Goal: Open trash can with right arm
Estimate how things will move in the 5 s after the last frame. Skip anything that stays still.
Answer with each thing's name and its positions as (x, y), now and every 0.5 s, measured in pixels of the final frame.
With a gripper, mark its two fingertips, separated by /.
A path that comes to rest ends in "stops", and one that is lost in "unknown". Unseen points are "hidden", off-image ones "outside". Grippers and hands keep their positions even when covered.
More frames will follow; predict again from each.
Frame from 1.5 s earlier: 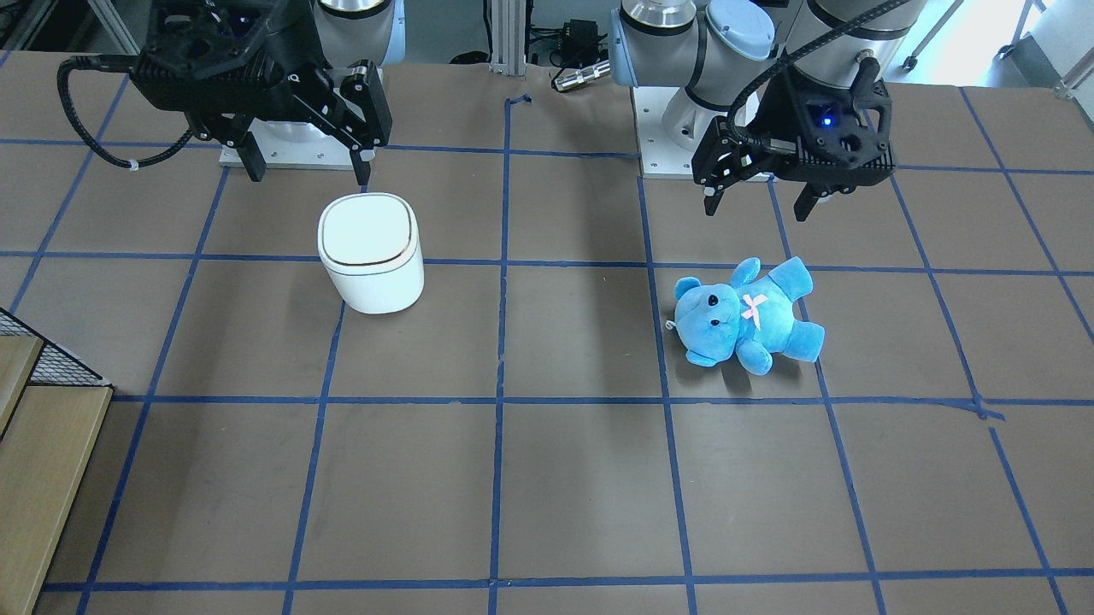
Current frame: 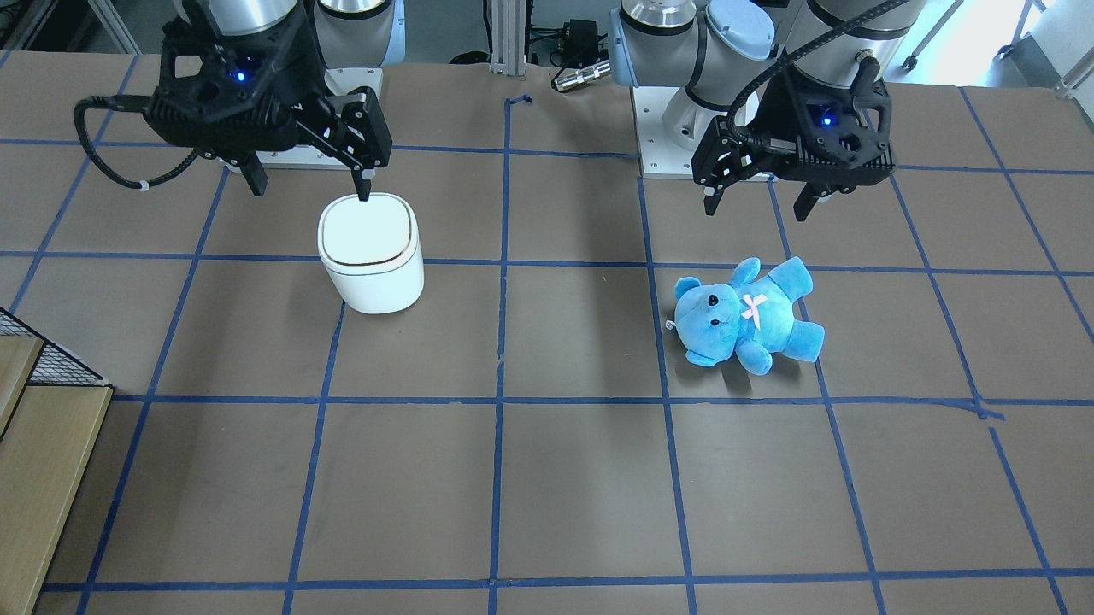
robot's right gripper: (360, 196)/(266, 189) (377, 253)/(306, 246) (363, 248)/(347, 246) (357, 230)/(357, 230) (355, 233)/(355, 233) (355, 214)/(336, 212) (355, 179)/(273, 170) (346, 160)/(253, 150) (351, 161)/(258, 152) stops

